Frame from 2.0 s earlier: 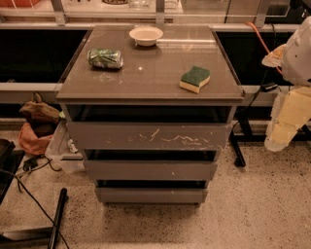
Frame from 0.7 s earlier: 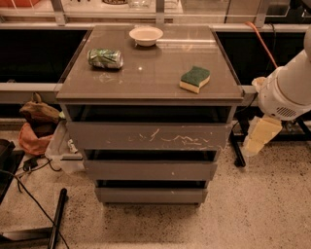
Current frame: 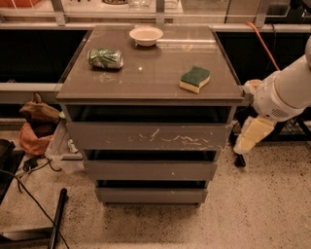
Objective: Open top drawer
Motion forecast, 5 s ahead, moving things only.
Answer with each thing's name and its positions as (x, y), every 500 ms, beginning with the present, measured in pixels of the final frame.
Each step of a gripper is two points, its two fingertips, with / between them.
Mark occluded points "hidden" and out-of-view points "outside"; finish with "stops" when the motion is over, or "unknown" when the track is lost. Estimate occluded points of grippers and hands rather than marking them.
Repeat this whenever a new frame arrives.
robot gripper with yellow fingers: (244, 87)/(238, 152) (225, 89)/(219, 150) (215, 93)/(210, 152) (211, 97)/(206, 156) (200, 102)/(197, 161) (190, 108)/(189, 165) (188, 114)/(185, 166) (184, 114)/(181, 164) (179, 113)/(176, 161) (176, 114)/(173, 162) (174, 116)/(172, 164)

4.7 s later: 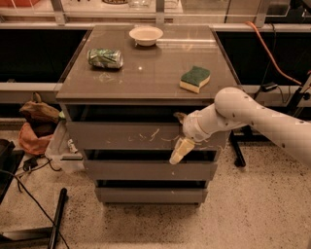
robot gripper with yellow fingers: (174, 114)/(172, 162) (174, 116)/(171, 165) (171, 120)/(170, 170) (168, 123)/(169, 175) (165, 126)/(168, 181) (163, 137)/(169, 195) (165, 137)/(171, 194) (168, 132)/(173, 187) (170, 130)/(175, 183) (172, 127)/(176, 179) (172, 118)/(174, 170)

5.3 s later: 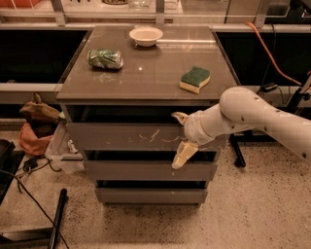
grey scratched drawer: (149, 130) (149, 130) (149, 130) (149, 132) (149, 133) (148, 133) (148, 135) (148, 139) (148, 142) (148, 145) (148, 146)
robot gripper with yellow fingers: (172, 114)/(174, 167) (167, 118)/(170, 168) (163, 120)/(167, 170) (161, 123)/(166, 175) (159, 126)/(166, 178) (159, 127)/(165, 180) (155, 131)/(164, 183) (154, 139)/(165, 193) (151, 145)/(163, 205) (152, 153)/(163, 219) (162, 165)/(172, 240)

